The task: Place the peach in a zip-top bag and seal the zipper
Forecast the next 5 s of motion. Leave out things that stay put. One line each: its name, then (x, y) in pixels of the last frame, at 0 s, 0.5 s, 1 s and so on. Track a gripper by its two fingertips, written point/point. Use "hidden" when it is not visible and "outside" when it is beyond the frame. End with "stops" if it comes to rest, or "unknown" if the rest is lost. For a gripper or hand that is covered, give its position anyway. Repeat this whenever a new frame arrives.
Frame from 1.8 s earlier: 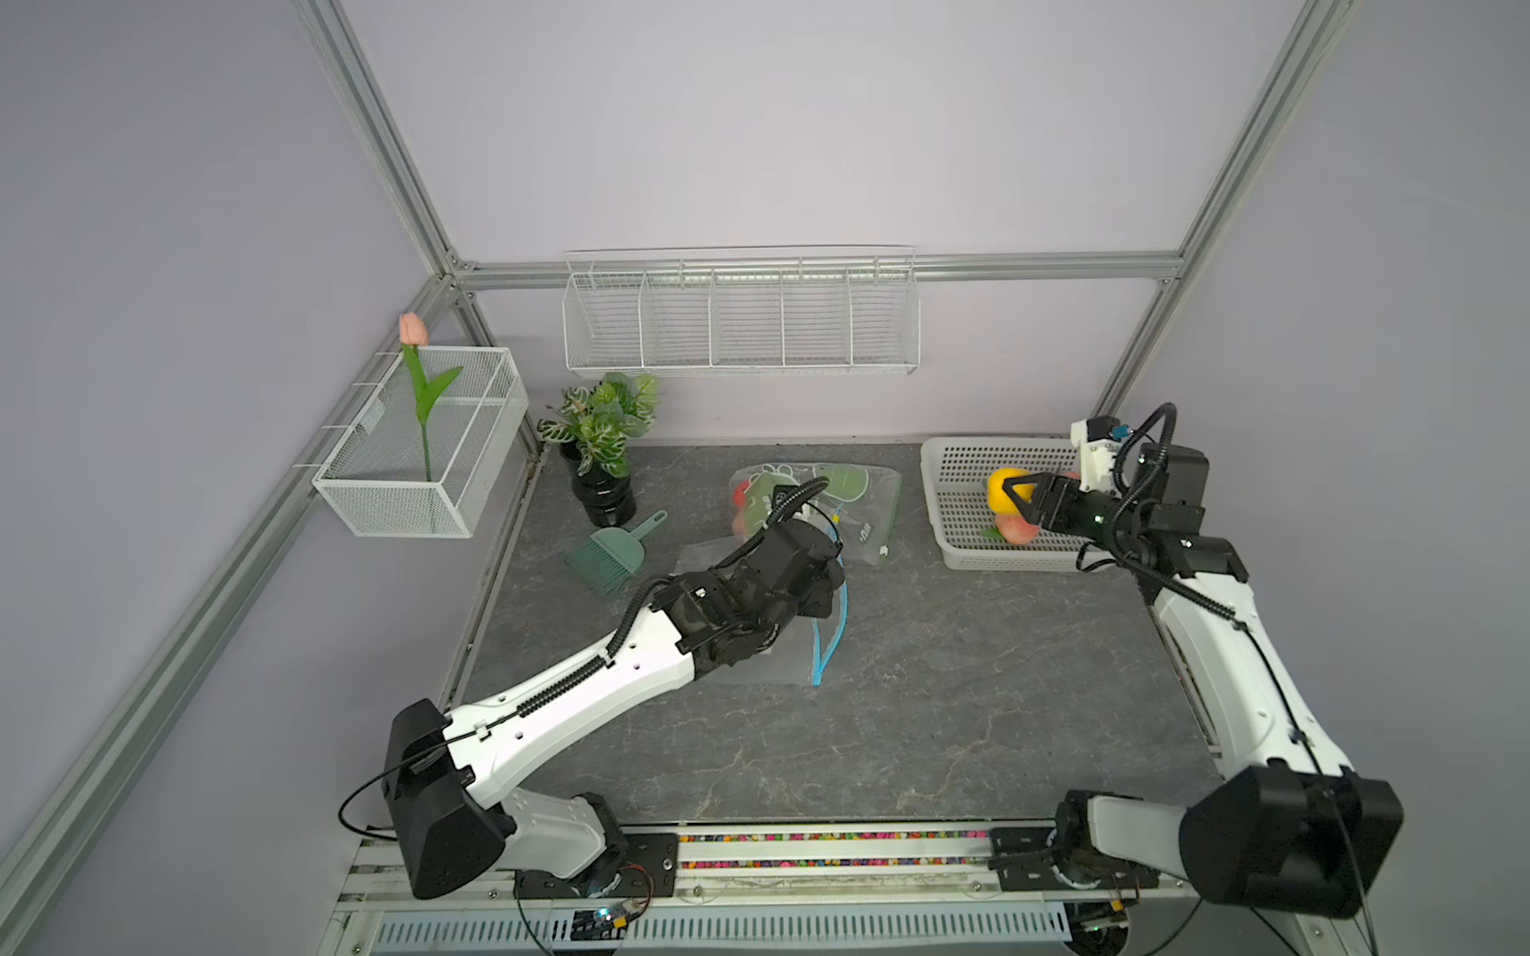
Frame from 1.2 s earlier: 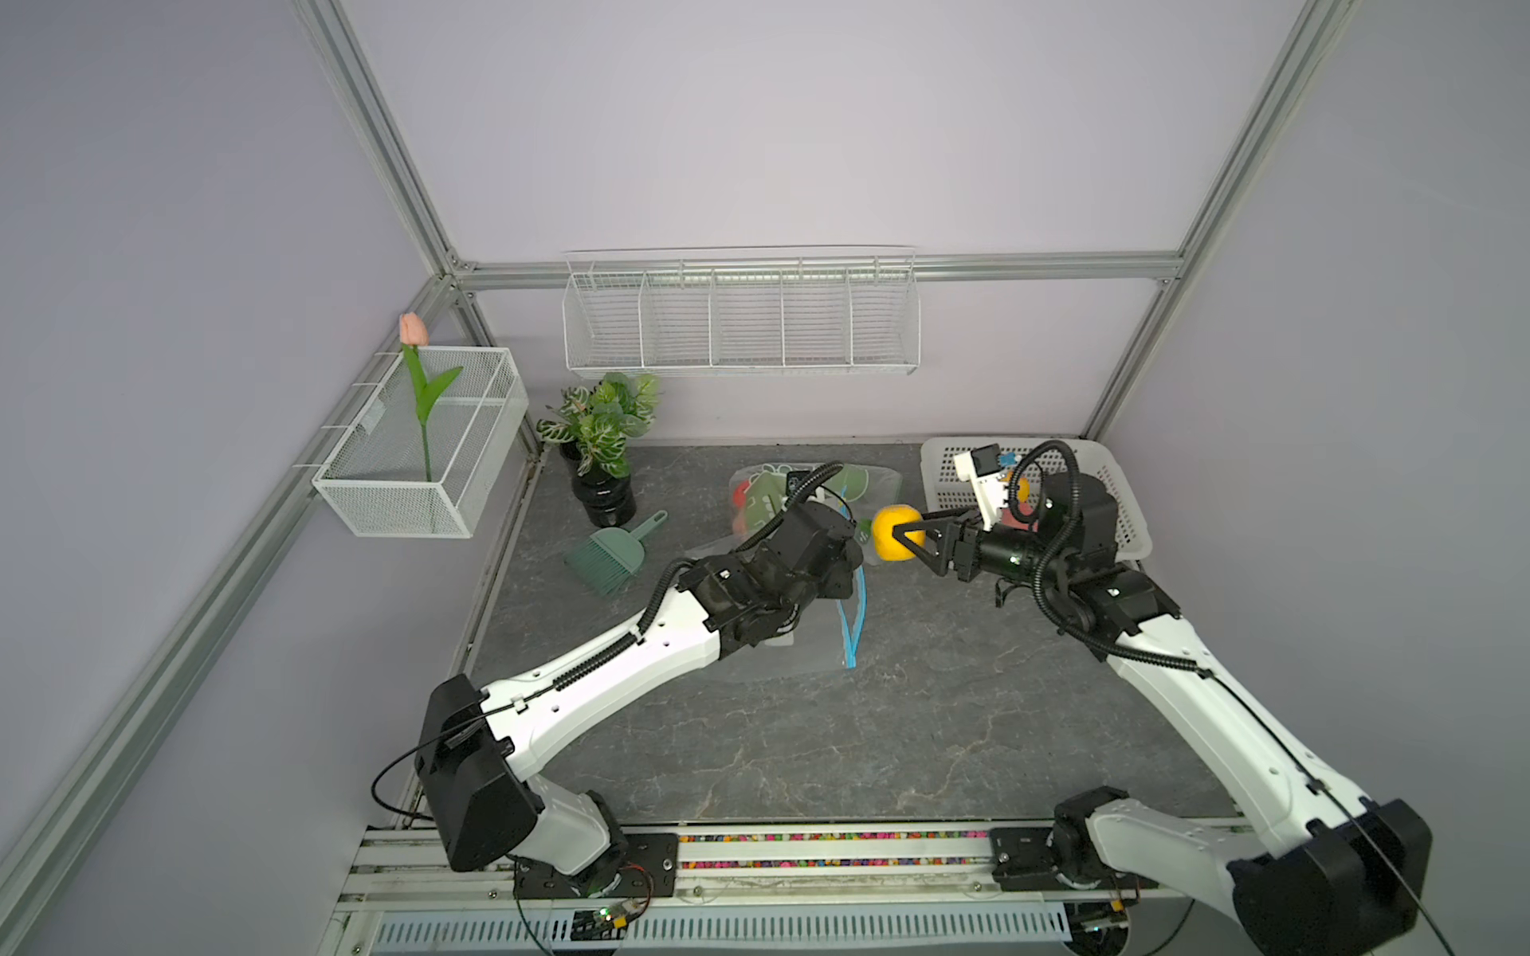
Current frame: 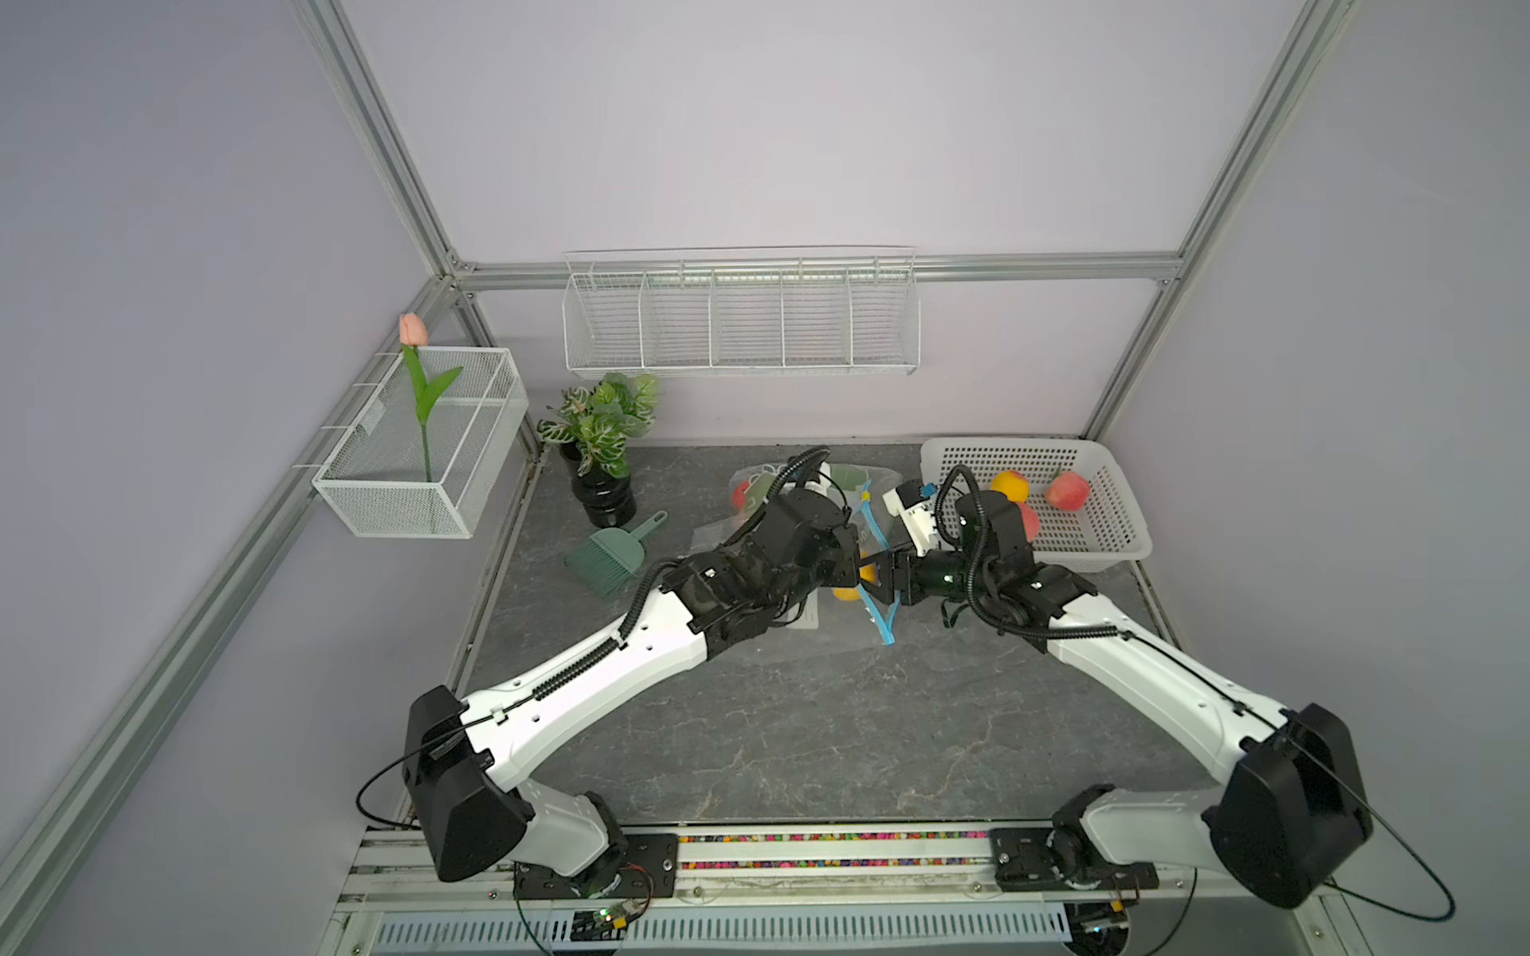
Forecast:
yellow-orange fruit: (851, 576) (813, 607) (782, 607) hidden hidden hidden hidden hidden hidden hidden hidden
pink peach with leaf: (1018, 523) (1018, 523) hidden hidden (1018, 523) (1018, 523) (1018, 523) (1018, 523) (1008, 517) (990, 507) (966, 504)
robot's right gripper: (845, 571)/(866, 563) (839, 576)/(869, 562) (850, 566)/(881, 547) (943, 520)/(994, 516) (997, 501)/(1048, 503) (1007, 490)/(1053, 496) (1001, 504)/(1044, 509) (999, 515)/(1038, 520) (1003, 518)/(1033, 524) (1008, 487)/(1037, 495) (956, 500)/(980, 501)

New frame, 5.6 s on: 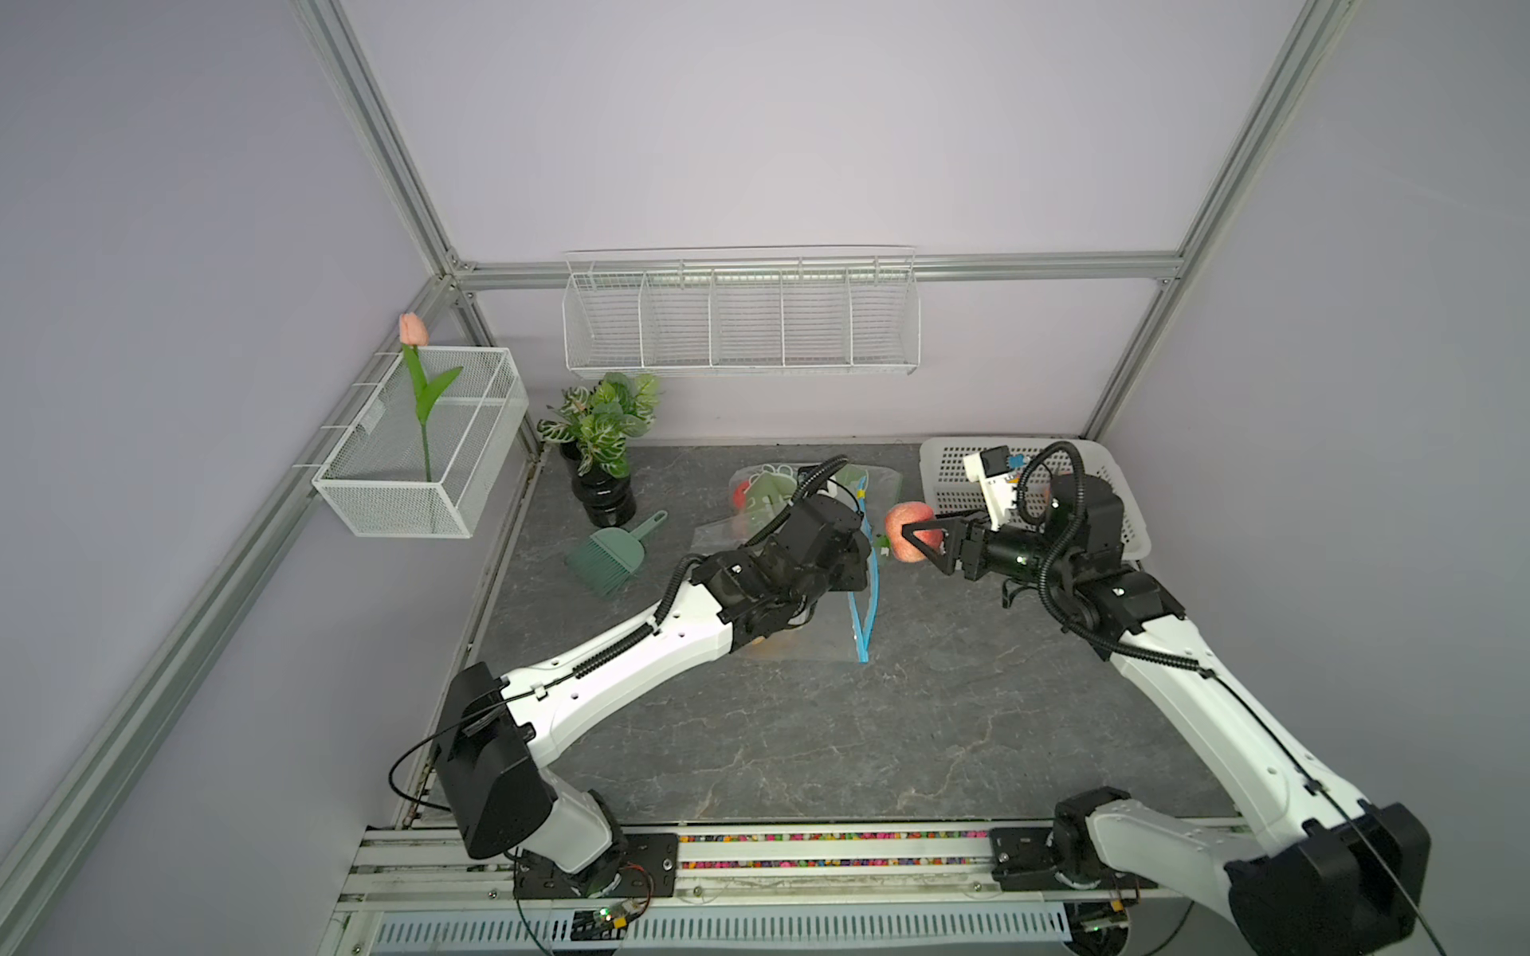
pink peach with leaf: (911, 531) (884, 540) (877, 557) (863, 570) (811, 613) (794, 619) (786, 621) stops
robot's right gripper: (903, 530)/(922, 523) (875, 539)/(894, 533) (865, 553)/(886, 548) (855, 559)/(879, 553) (850, 560)/(879, 551) (855, 556)/(884, 543) (912, 522)/(956, 511) (995, 498)/(1046, 507) (1012, 484)/(1056, 499) (1000, 474)/(1040, 488) (997, 476)/(1034, 490)

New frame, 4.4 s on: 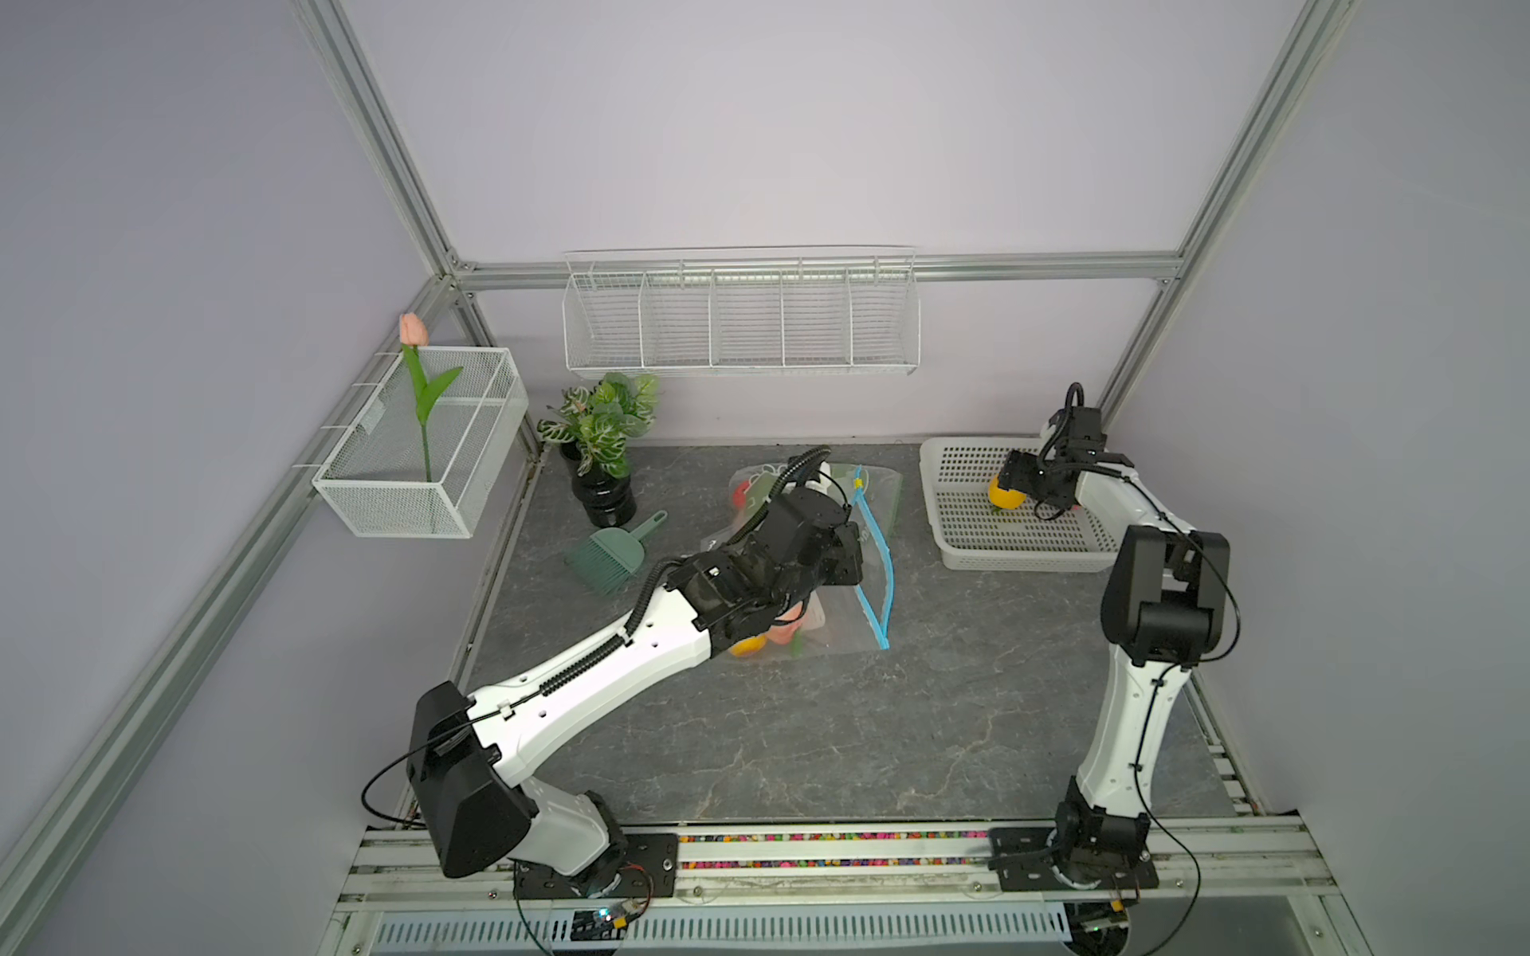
yellow fruit: (1009, 490) (1011, 492) (1011, 495) (1016, 504) (994, 504) (940, 531) (904, 554) (882, 571) (851, 609) (834, 625) (825, 627)
robot's right gripper: (1001, 476)/(1041, 490) (997, 475)/(1034, 489) (998, 480)/(1027, 491) (1006, 488)/(1034, 500) (985, 489)/(1014, 499) (930, 518)/(953, 517) (883, 544)/(904, 537) (869, 558)/(893, 553) (864, 558)/(895, 550) (876, 547)/(909, 537) (981, 505)/(1030, 511)

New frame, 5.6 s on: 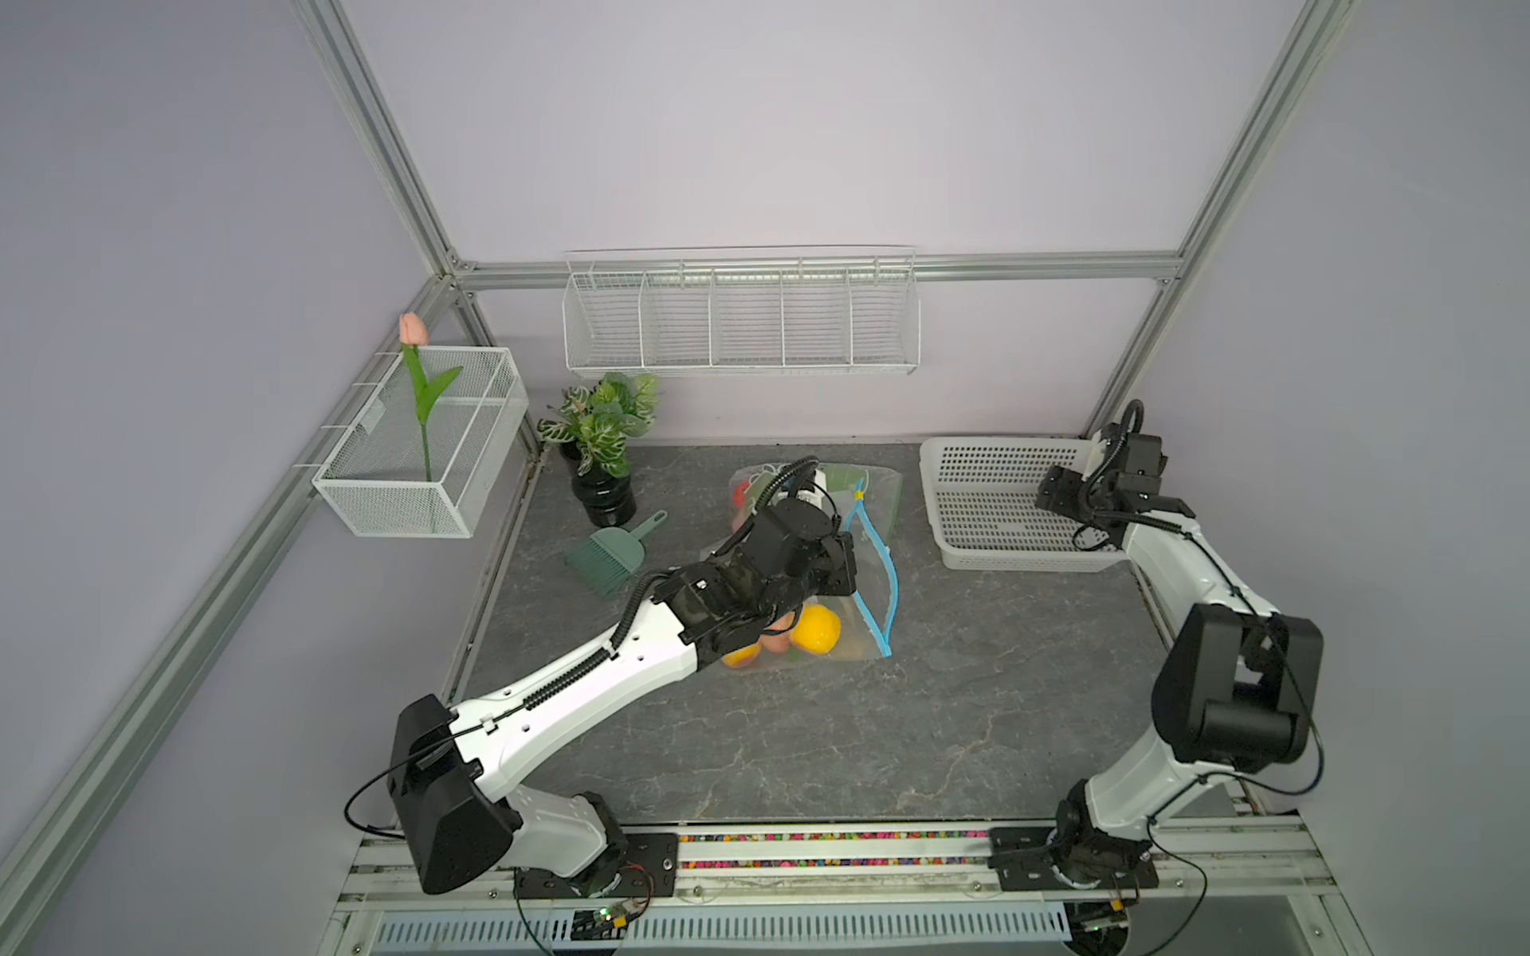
red-pink peach: hidden (1066, 490) (1063, 491) (1061, 492) (1059, 492) (1062, 490) (1044, 488) (990, 502) (925, 528) (892, 554) (874, 573)
robot's right gripper: (1042, 486)/(1088, 502) (1055, 477)/(1098, 495) (1050, 479)/(1091, 496) (1049, 470)/(1087, 488) (1048, 479)/(1081, 494) (1048, 482)/(1080, 499) (1043, 471)/(1076, 487) (979, 491)/(1009, 501) (914, 522)/(940, 520) (877, 554)/(902, 547) (855, 569)/(879, 562)

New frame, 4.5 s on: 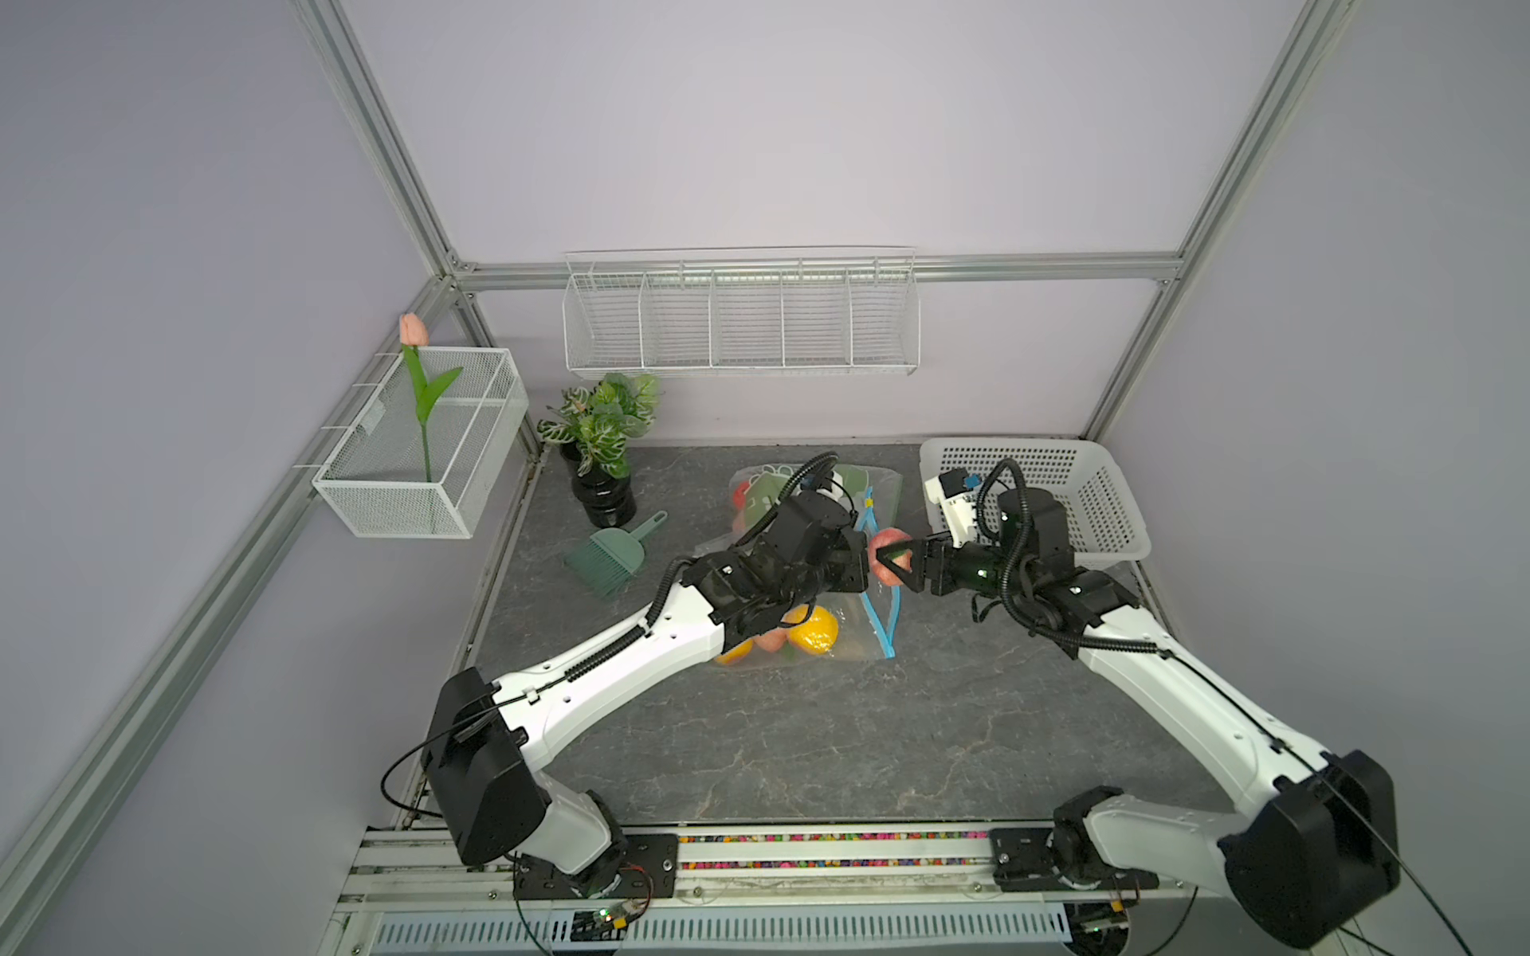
pink peach with leaf: (770, 631) (780, 630) (786, 626) (784, 624) (781, 625) (766, 629) (756, 636) (749, 653) stops
yellow fruit: (813, 629) (823, 626) (829, 621) (825, 619) (823, 621) (802, 630) (778, 645) (765, 669) stops
red-pink peach: (892, 554) (874, 573) (860, 580) (856, 598) (853, 599) (833, 601) (805, 618) (798, 651) stops
clear zip-top bag with blue zipper: (799, 597) (808, 594) (812, 590) (810, 588) (808, 588) (794, 593) (777, 607) (776, 634) stops
robot's left gripper: (860, 547)/(861, 547) (871, 550)/(871, 550) (872, 544)/(872, 544) (868, 539)/(869, 539) (859, 537)/(860, 537) (816, 541)/(816, 541) (780, 556)/(781, 556) (792, 590)/(792, 590) stops
robot's right gripper: (878, 554)/(902, 547) (855, 569)/(879, 562) (841, 567)/(867, 562) (836, 563)/(866, 557) (859, 552)/(893, 537) (921, 521)/(961, 508) (921, 531)/(951, 500) (881, 577)/(889, 525) (859, 584)/(860, 546) (851, 581)/(850, 559) (850, 576)/(849, 565)

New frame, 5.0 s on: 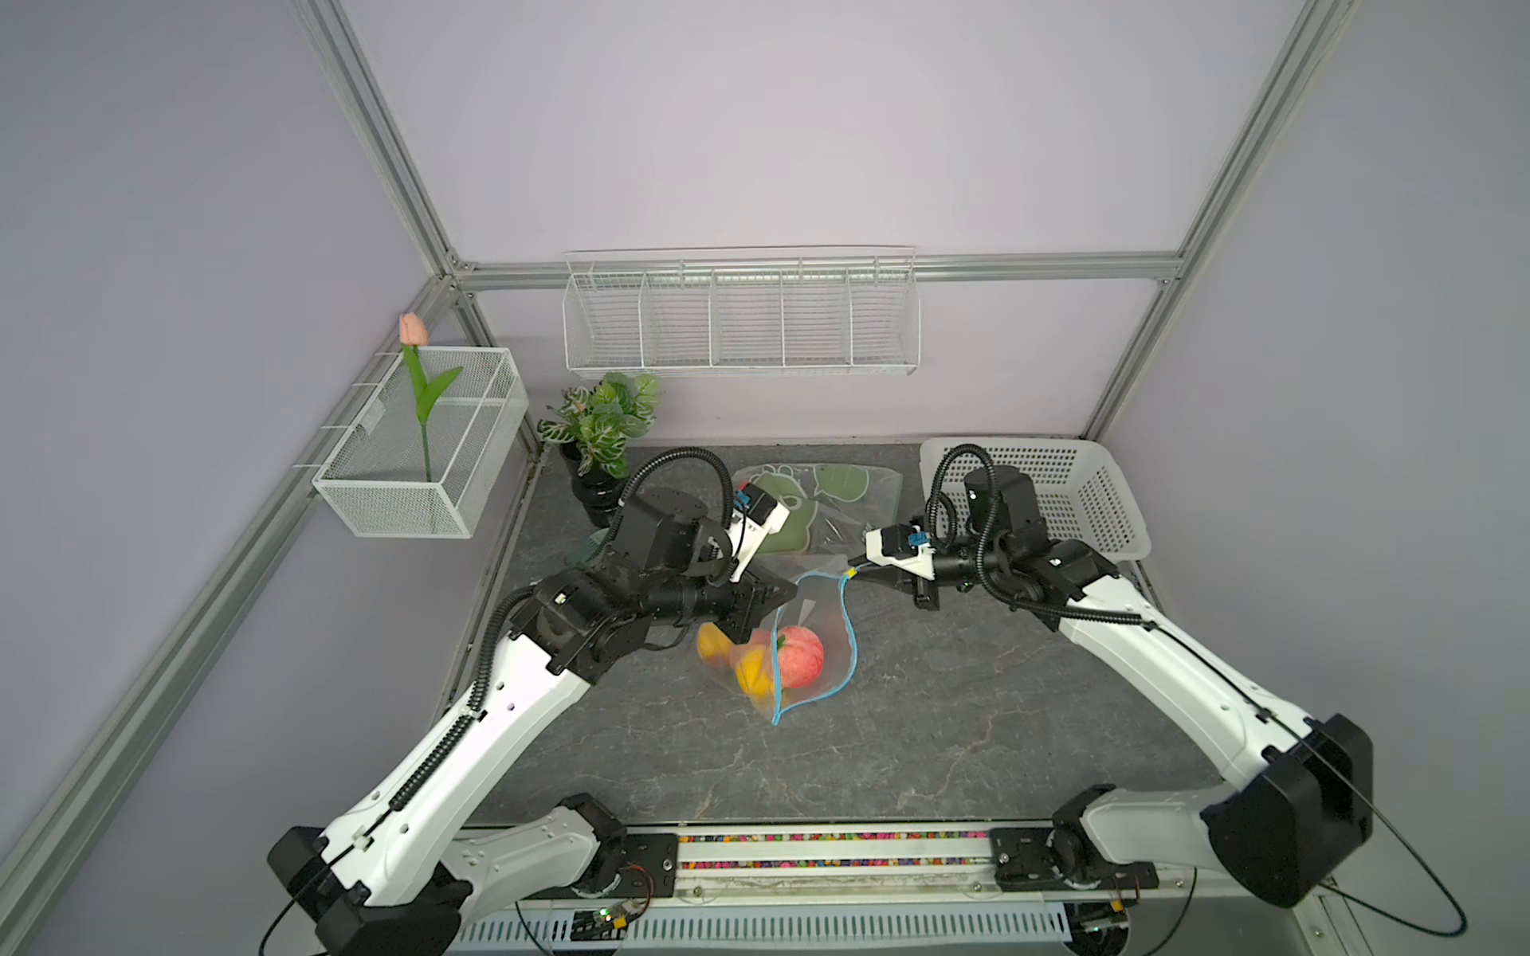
yellow-orange fruit: (715, 641) (717, 641) (753, 638) (758, 638) (764, 638) (764, 638) (763, 638) hidden hidden hidden hidden
pink peach with leaf: (746, 655) (748, 655) (765, 667) (768, 667) (772, 667) (772, 667) (772, 667) (789, 659) (823, 664) stops
yellow fruit: (760, 672) (758, 679) (772, 686) (778, 685) (783, 684) (784, 682) (784, 681) (778, 666) (791, 658) (804, 652) (806, 638)
red-pink peach: (794, 657) (791, 664) (799, 669) (801, 665) (803, 661) (804, 660) (805, 659) (796, 641) (803, 626) (818, 615) (825, 600)
clear zip-top bag with blue zipper: (774, 638) (777, 650) (791, 657) (793, 655) (796, 653) (796, 652) (796, 652) (796, 632) (812, 618) (827, 611) (834, 600)
robot's left gripper: (792, 590)/(793, 590) (776, 567)/(800, 585) (797, 538)/(826, 570) (827, 542)/(852, 578) (841, 546)/(864, 578) (849, 556)/(862, 574) (853, 561)/(857, 567) (853, 556)/(858, 563) (843, 557)/(848, 563) stops
robot's right gripper: (850, 576)/(849, 565) (854, 581)/(854, 578) (867, 587)/(868, 584) (866, 578)/(867, 575) (859, 573)/(860, 571) (856, 573)/(857, 571) (855, 570)/(856, 568) (863, 557)/(864, 554) (890, 539)/(892, 537) (906, 530)/(908, 528) (929, 514)/(931, 512)

